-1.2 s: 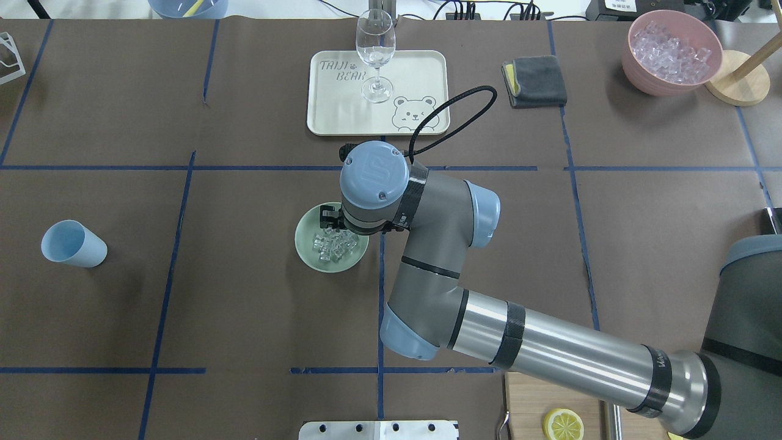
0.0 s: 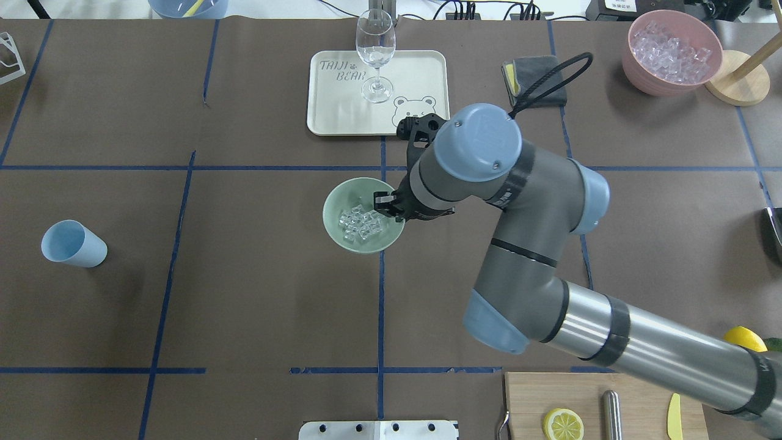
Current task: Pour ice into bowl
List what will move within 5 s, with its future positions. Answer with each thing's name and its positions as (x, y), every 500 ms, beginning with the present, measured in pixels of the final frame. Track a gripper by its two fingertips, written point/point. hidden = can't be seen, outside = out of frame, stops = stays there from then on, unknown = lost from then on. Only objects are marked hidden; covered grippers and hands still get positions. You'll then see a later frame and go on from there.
green bowl with ice: (363, 215) (459, 202) (575, 203) (645, 213) (661, 221) stops
robot's right gripper: (400, 217)/(403, 217) (489, 200)/(491, 200) (608, 192)/(610, 191) (676, 208)/(678, 207) (681, 214)/(684, 213) (676, 216)/(690, 211) (693, 193)/(731, 183) outside outside outside outside

